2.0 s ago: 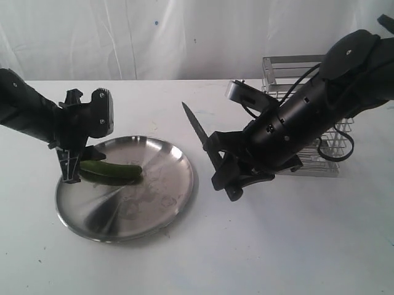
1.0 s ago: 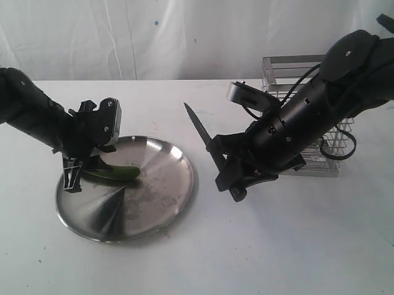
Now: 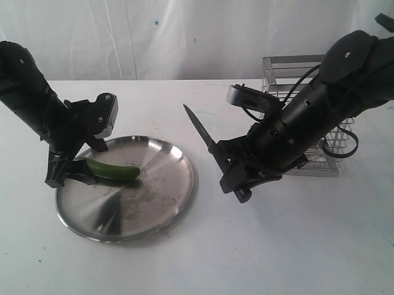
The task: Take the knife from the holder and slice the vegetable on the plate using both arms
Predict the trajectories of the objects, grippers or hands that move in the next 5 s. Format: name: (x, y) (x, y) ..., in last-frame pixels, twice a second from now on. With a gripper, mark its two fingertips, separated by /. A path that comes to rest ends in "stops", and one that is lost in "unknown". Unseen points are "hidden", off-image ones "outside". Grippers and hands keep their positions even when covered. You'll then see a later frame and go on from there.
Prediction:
black knife: (215, 154) (215, 151) (215, 151) (216, 150) (216, 149) (201, 161) (164, 191) (151, 198) (148, 193) (148, 196) (149, 197)
green cucumber: (109, 170) (109, 170) (110, 172) (114, 178) (118, 183) (114, 184) (110, 184) stops
robot's left gripper: (106, 150)/(100, 183) (111, 153)/(101, 185) (108, 167)/(105, 184) (116, 174)/(118, 189) (111, 180)/(112, 195) (108, 162)/(112, 183) (94, 110)/(95, 111) (127, 110)/(128, 110) (141, 125)/(142, 125) (144, 136)/(145, 136) (148, 141)/(149, 140)
robot's right gripper: (221, 188)/(230, 189) (221, 186)/(230, 186) (221, 186)/(230, 186) (221, 184)/(230, 184) (221, 184)/(230, 185) (215, 184)/(225, 185) (148, 227)/(161, 228) (146, 233)/(159, 233) (142, 229)/(154, 230) (144, 237)/(156, 237) (145, 238)/(157, 238)

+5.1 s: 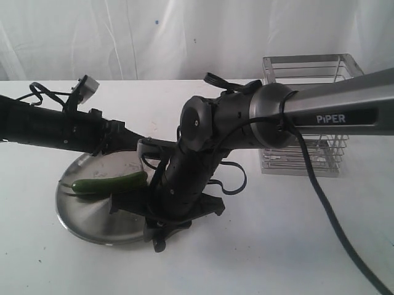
robot's left gripper: (149, 145)/(150, 144) (163, 153)/(164, 152) (161, 169)/(162, 168) (156, 176)/(157, 175) (165, 168)/(166, 167) (145, 159)/(146, 158) (142, 173)/(143, 172) (145, 190)/(146, 189) (152, 189)/(153, 188) (150, 178)/(151, 178) (117, 144)/(118, 143)
robot's right gripper: (145, 238)/(157, 238) (145, 238)/(157, 238) (145, 240)/(157, 240) (146, 242)/(158, 241) (148, 247)/(160, 247) (147, 246)/(160, 246) (147, 245)/(159, 245) (147, 245)/(159, 244) (147, 243)/(159, 243) (146, 241)/(158, 240) (145, 240)/(157, 239)

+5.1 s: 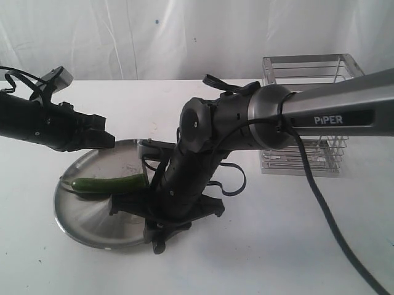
black knife: (150, 199) (145, 205) (147, 200) (145, 204) (145, 204) (145, 204) (145, 204) (146, 206) (147, 209) (149, 220) (149, 228)
round steel plate: (124, 194) (124, 194) (124, 194) (124, 194) (124, 194) (124, 194) (124, 194) (124, 194) (124, 195) (123, 200) (122, 203)
robot's left gripper: (117, 144)/(118, 144) (117, 144)/(118, 144) (118, 145)/(119, 145) (118, 145)/(119, 145) (123, 152)/(124, 152) (139, 143)/(140, 142) (142, 148)/(143, 147) (152, 163)/(153, 162) (148, 173)/(150, 172) (148, 177)/(150, 176) (149, 178)/(150, 177)
robot's right gripper: (145, 240)/(157, 240) (138, 246)/(150, 246) (140, 240)/(152, 240) (139, 243)/(151, 243) (139, 245)/(151, 245) (138, 245)/(150, 245) (138, 245)/(150, 245) (139, 248)/(151, 248) (140, 250)/(152, 250) (143, 261)/(156, 260) (148, 287)/(161, 286)

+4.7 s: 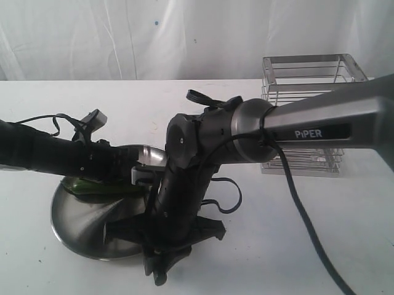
green cucumber: (108, 189) (108, 189) (108, 191) (107, 192) (107, 193) (107, 193) (108, 194) (107, 194) (106, 195) stops
robot's left gripper: (148, 178)/(150, 177) (150, 177)/(151, 177) (151, 176)/(152, 175) (145, 175)/(147, 175) (145, 162)/(146, 162) (150, 177)/(151, 176) (159, 185)/(161, 185) (143, 173)/(144, 172) (138, 158)/(139, 157) (140, 165)/(141, 164) (153, 170)/(154, 169)

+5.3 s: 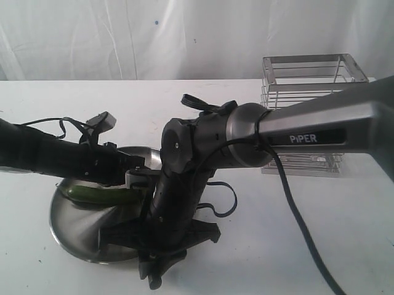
black knife: (147, 229) (146, 233) (147, 230) (137, 203) (128, 229) (128, 232) stops
robot's left gripper: (154, 177)/(155, 176) (151, 185)/(153, 184) (142, 151)/(144, 151) (104, 126)/(105, 125) (98, 149)/(100, 148) (99, 149)/(100, 148) (120, 145)/(121, 144) (130, 149)/(130, 148) (129, 151)/(130, 151) (133, 164)/(134, 163) (139, 172)/(140, 171)
robot's right gripper: (140, 276)/(153, 275) (142, 280)/(155, 279) (141, 277)/(154, 276) (131, 243)/(144, 243) (118, 271)/(131, 270) (119, 276)/(132, 275) (120, 275)/(133, 274) (117, 276)/(130, 275) stops

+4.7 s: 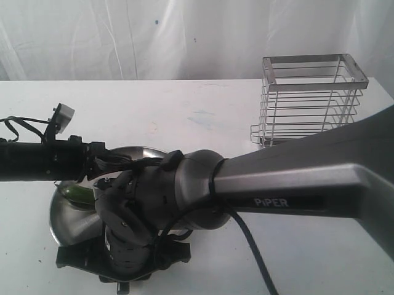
black knife: (126, 233) (126, 233) (126, 232) (127, 236) hidden hidden hidden (143, 177) (136, 203) stops
green cucumber: (100, 197) (100, 197) (99, 197) (92, 200) (78, 211) (75, 214) stops
robot's left gripper: (135, 164)/(136, 164) (141, 174)/(142, 173) (138, 174)/(139, 173) (133, 186)/(134, 185) (118, 197)/(119, 197) (120, 162)/(121, 161) (89, 95)/(91, 95) (60, 90)/(62, 90) (45, 128)/(47, 128) (13, 87)/(15, 86) outside
robot's right gripper: (116, 276)/(130, 275) (116, 276)/(130, 275) (116, 276)/(130, 275) (118, 277)/(132, 275) (134, 294)/(149, 290) (150, 279)/(163, 275) (139, 218)/(153, 216) (141, 214)/(154, 212) (138, 229)/(152, 225) (134, 193)/(158, 190) (235, 40)/(235, 40)

